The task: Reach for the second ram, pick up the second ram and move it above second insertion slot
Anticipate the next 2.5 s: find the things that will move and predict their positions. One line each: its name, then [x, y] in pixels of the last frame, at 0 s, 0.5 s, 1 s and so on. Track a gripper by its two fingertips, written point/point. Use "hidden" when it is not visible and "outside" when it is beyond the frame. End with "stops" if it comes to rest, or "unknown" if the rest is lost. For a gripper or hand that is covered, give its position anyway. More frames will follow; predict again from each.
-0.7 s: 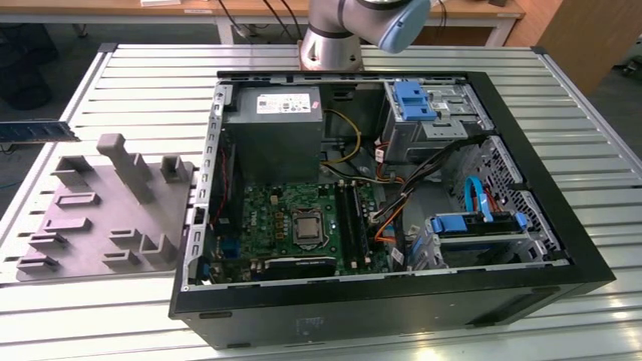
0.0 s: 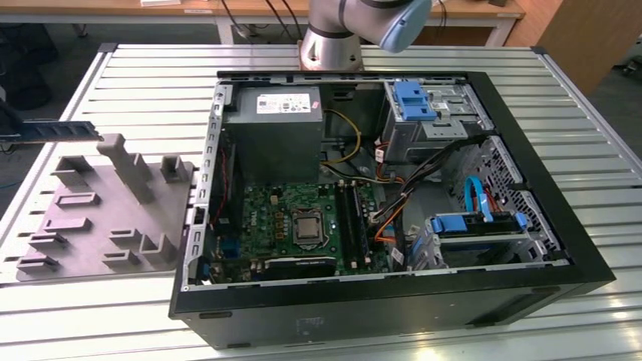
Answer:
RAM stick: [25, 131] [40, 131] [54, 131] [68, 130] [82, 130] [90, 129]
gripper: [12, 136]/[10, 139] [31, 136]/[29, 138] [48, 135]/[47, 138] [64, 135]/[62, 137] [78, 134]/[77, 137] [90, 134]/[89, 136]

